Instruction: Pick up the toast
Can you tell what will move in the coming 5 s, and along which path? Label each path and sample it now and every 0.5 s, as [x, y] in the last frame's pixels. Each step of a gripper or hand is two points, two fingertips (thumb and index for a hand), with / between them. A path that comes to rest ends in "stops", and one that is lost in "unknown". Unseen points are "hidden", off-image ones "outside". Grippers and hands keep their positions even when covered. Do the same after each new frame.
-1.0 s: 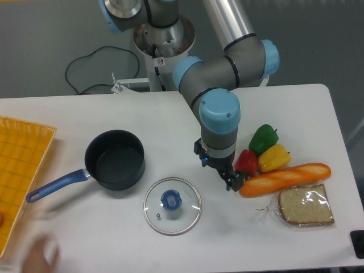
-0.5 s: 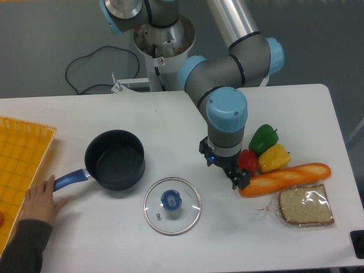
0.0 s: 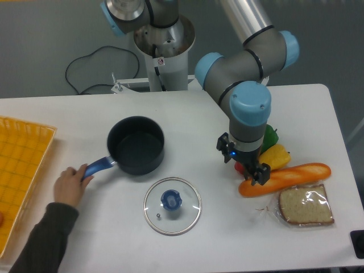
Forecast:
toast slice in clear plastic bag: [305, 205] [305, 205] [305, 205] [305, 205] [305, 205] [305, 205] [305, 205] [305, 205] [304, 206] [301, 206] [290, 205]
dark saucepan with blue handle: [129, 149] [142, 143] stops
human hand: [93, 177]/[86, 165] [109, 189]/[98, 175] outside outside outside outside outside outside outside outside outside
gripper: [255, 181]/[230, 161] [263, 184]/[238, 164] [269, 196]/[243, 177] [278, 209]/[251, 191] [280, 215]/[254, 197] [276, 218]/[252, 200] [271, 217]/[253, 203] [266, 214]/[257, 207] [261, 211]/[261, 211] [260, 210]/[260, 210] [253, 207]/[253, 207]

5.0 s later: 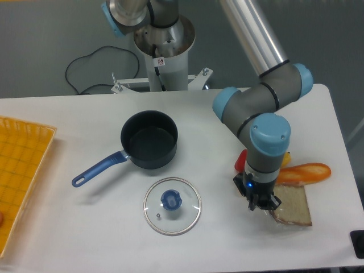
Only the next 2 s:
toast slice in clear plastic bag: [290, 205] [277, 190] [267, 175] [266, 167] [259, 177]
gripper: [253, 207]/[253, 207] [240, 193]/[240, 193] [227, 172]/[227, 172] [228, 157]/[228, 157] [227, 154]/[227, 154]

